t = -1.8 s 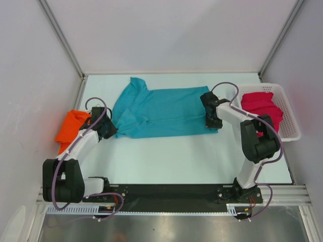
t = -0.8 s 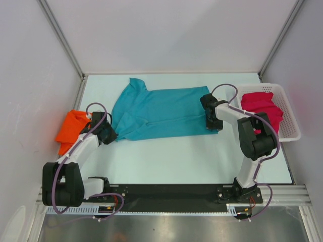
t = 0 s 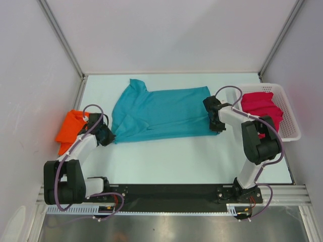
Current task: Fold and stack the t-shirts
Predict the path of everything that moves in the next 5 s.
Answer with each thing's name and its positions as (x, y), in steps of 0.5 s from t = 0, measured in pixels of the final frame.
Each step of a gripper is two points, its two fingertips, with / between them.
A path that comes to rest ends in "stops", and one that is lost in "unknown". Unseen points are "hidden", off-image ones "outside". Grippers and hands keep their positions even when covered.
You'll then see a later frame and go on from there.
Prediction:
robot's left gripper: (113, 140)/(113, 140) (112, 142)/(115, 139) (105, 128)/(118, 118) (118, 103)/(128, 95) (119, 98)/(129, 90) (115, 82)/(125, 74) (116, 86)/(126, 78) (126, 87)/(135, 79) (131, 87)/(139, 80) (136, 87)/(136, 87) (134, 86)/(134, 86)
robot's right gripper: (218, 132)/(218, 132) (218, 134)/(221, 134) (211, 115)/(219, 116) (203, 99)/(212, 100) (204, 96)/(213, 98) (209, 91)/(216, 94) (207, 87)/(215, 90) (204, 87)/(212, 90) (198, 88)/(205, 91) (201, 90)/(201, 90) (203, 90)/(203, 90)

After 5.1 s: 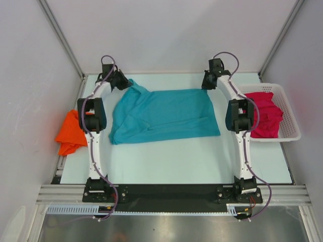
teal t-shirt: (161, 114) (162, 113) (163, 117) (164, 121) (165, 123) (165, 124) stops
robot's left gripper: (133, 84)/(133, 84) (131, 80)/(131, 80) (128, 95)/(128, 95) (127, 111)/(127, 111) (127, 118)/(128, 118) (120, 123)/(131, 115) (131, 116)/(142, 109) (142, 125)/(153, 119) (144, 133)/(146, 132) (140, 132)/(142, 131) (138, 138)/(141, 137)
robot's right gripper: (203, 88)/(203, 88) (206, 84)/(206, 84) (209, 101)/(209, 101) (209, 112)/(209, 112) (211, 118)/(211, 118) (208, 117)/(215, 118) (209, 114)/(216, 115) (209, 113)/(216, 114) (207, 115)/(214, 116) (205, 116)/(212, 117) (204, 117)/(211, 118)

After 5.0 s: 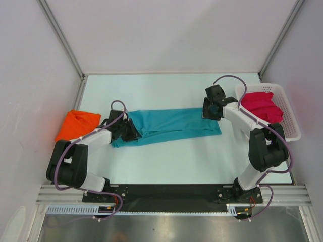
robot's left gripper: (138, 138)/(141, 136) (135, 139)/(139, 137) (131, 132)/(138, 128) (134, 133)/(134, 133) (131, 138)/(131, 138) (124, 134)/(134, 130) (127, 135)/(135, 131) (130, 129)/(130, 129) (126, 141)/(128, 140) (126, 133)/(128, 131) (131, 118)/(134, 117)
robot's right gripper: (204, 118)/(211, 119) (204, 119)/(210, 120) (204, 119)/(210, 120) (204, 120)/(211, 120) (205, 120)/(212, 120) (206, 121)/(212, 121) (206, 121)/(213, 121) (207, 121)/(213, 122) (208, 127)/(214, 128) (207, 123)/(213, 124) (204, 115)/(210, 116)

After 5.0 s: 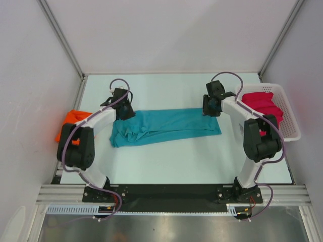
robot's left gripper: (131, 116)/(134, 115) (131, 130)/(134, 129) (127, 141)/(129, 140) (127, 134)/(130, 133) (127, 141)/(130, 140) (128, 141)/(128, 141) (121, 137)/(122, 137) (116, 141)/(126, 136) (121, 138)/(128, 135) (124, 138)/(127, 136) (126, 138)/(126, 138)
robot's right gripper: (204, 115)/(210, 115) (205, 117)/(211, 117) (205, 126)/(211, 126) (204, 122)/(210, 122) stops

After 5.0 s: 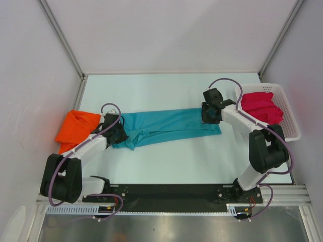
robot's left gripper: (126, 138)/(126, 138) (117, 135)/(117, 135) (114, 136)/(114, 136) (110, 133)/(124, 125) (126, 140)/(141, 136) (133, 133)/(149, 130) (134, 136)/(150, 132) (131, 142)/(147, 138) (137, 140)/(138, 140) (138, 137)/(138, 137) (142, 144)/(142, 144)

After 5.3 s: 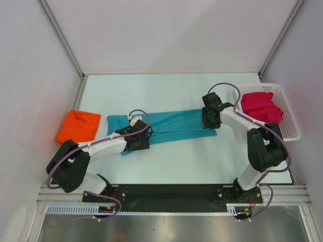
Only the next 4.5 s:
robot's left gripper: (137, 147)/(146, 145) (132, 144)/(142, 143) (133, 142)/(141, 140) (136, 141)/(139, 140) (135, 142)/(138, 141) (136, 140)/(139, 140) (138, 140)/(138, 140) (143, 143)/(143, 143) (145, 143)/(145, 143) (139, 137)/(150, 136)

